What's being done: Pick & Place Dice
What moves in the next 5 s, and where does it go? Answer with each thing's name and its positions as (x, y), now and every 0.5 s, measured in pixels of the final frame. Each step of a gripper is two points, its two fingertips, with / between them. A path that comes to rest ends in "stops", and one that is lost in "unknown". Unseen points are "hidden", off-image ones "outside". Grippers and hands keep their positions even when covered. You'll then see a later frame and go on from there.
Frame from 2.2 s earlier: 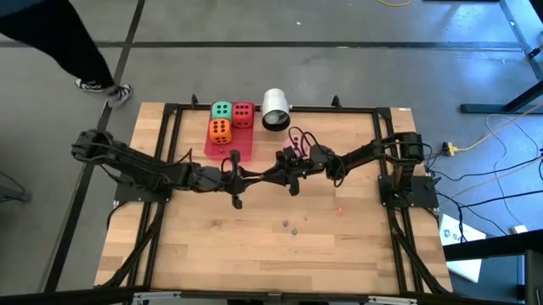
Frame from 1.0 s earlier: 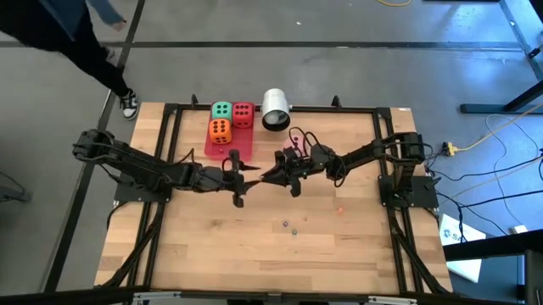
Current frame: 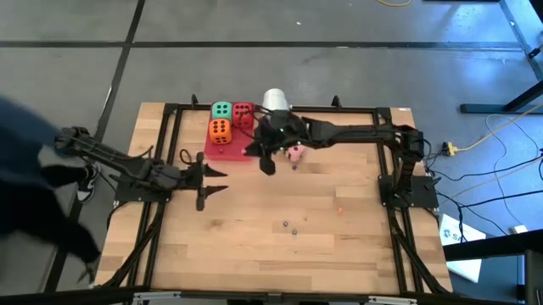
robot's left gripper: (228, 173)/(229, 183) (222, 182)/(221, 193) (222, 181)/(220, 192) (222, 181)/(220, 192) (222, 181)/(220, 192) (222, 181)/(221, 192) (225, 168)/(226, 178) (236, 162)/(237, 170) (254, 160)/(254, 167) (266, 166)/(265, 172) (266, 168)/(265, 175)
robot's right gripper: (244, 153)/(244, 151) (247, 139)/(247, 137) (240, 147)/(241, 145) (243, 147)/(243, 144) (245, 148)/(246, 146) (243, 153)/(244, 151) (246, 144)/(247, 141) (263, 155)/(264, 152) (266, 173)/(266, 170) stops

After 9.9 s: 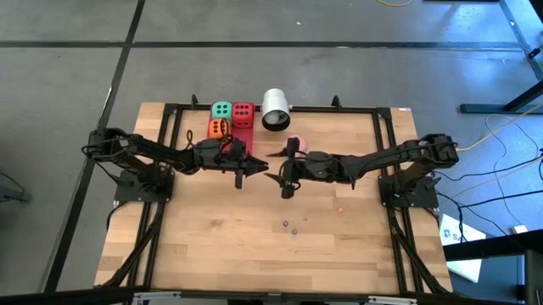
robot's left gripper: (268, 173)/(268, 174) (256, 163)/(256, 164) (240, 151)/(240, 152) (233, 143)/(234, 144) (232, 144)/(232, 145) (232, 149)/(233, 149) (232, 152)/(233, 153) (231, 153)/(232, 155) (233, 148)/(236, 152) (241, 139)/(244, 143) (260, 153)/(262, 159)
robot's right gripper: (264, 173)/(266, 156) (286, 161)/(291, 144) (316, 158)/(321, 143) (317, 169)/(319, 154) (314, 172)/(315, 158) (311, 174)/(313, 160) (311, 174)/(313, 160) (311, 174)/(313, 160) (311, 174)/(313, 160) (311, 174)/(313, 159) (313, 179)/(313, 164)

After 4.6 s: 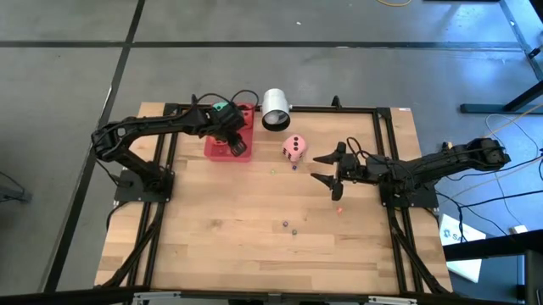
robot's left gripper: (241, 139)/(243, 143) (266, 161)/(266, 168) (274, 184)/(274, 194) (276, 179)/(277, 187) (274, 171)/(275, 179) (273, 171)/(274, 179) (275, 174)/(275, 182) (274, 176)/(275, 181) (277, 178)/(277, 179) (280, 171)/(280, 171) (272, 173)/(272, 174)
robot's right gripper: (311, 174)/(313, 159) (314, 183)/(313, 168) (314, 192)/(313, 177) (311, 195)/(310, 180) (310, 192)/(310, 176) (309, 188)/(310, 172) stops

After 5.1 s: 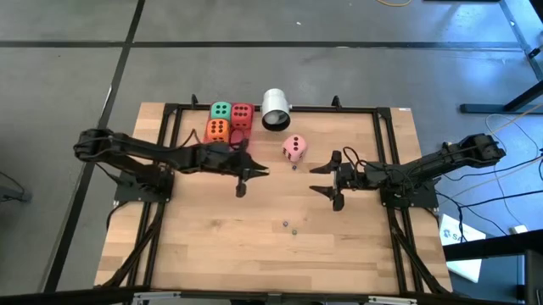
tiny green die: (268, 171) (250, 165) (232, 158) (227, 147) (221, 141) (216, 134) (216, 137) (216, 140) hidden hidden hidden
robot's left gripper: (269, 174)/(269, 175) (248, 170)/(249, 171) (233, 161)/(233, 162) (226, 150)/(226, 150) (220, 139)/(221, 139) (218, 135)/(218, 136) (216, 138)/(217, 139) (216, 140)/(217, 140) (219, 142)/(219, 143) (221, 145)/(222, 145) (221, 148)/(221, 149)
robot's right gripper: (310, 187)/(310, 171) (310, 185)/(310, 170) (309, 181)/(311, 167) (309, 178)/(311, 163) (308, 171)/(311, 157) stops

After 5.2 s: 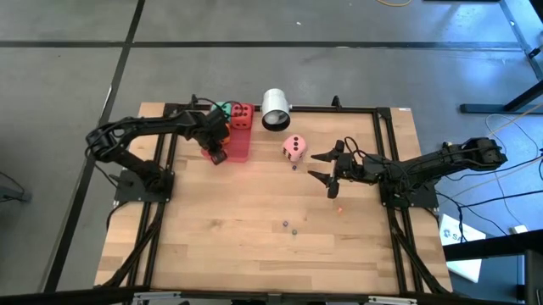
robot's left gripper: (222, 151)/(222, 151) (222, 152)/(222, 152) (221, 150)/(223, 153) (220, 149)/(223, 154) (220, 149)/(224, 155) (224, 141)/(227, 147) (236, 142)/(238, 149) (250, 163)/(251, 170) (253, 176)/(253, 184) (253, 169)/(255, 177) (255, 162)/(257, 170)
robot's right gripper: (308, 171)/(311, 157) (308, 171)/(311, 157) (308, 171)/(311, 157) (308, 171)/(311, 157) (308, 171)/(311, 157) (308, 171)/(311, 157) (308, 171)/(311, 157) (306, 171)/(311, 158) (302, 152)/(307, 144) (308, 136)/(308, 135) (301, 142)/(301, 142)

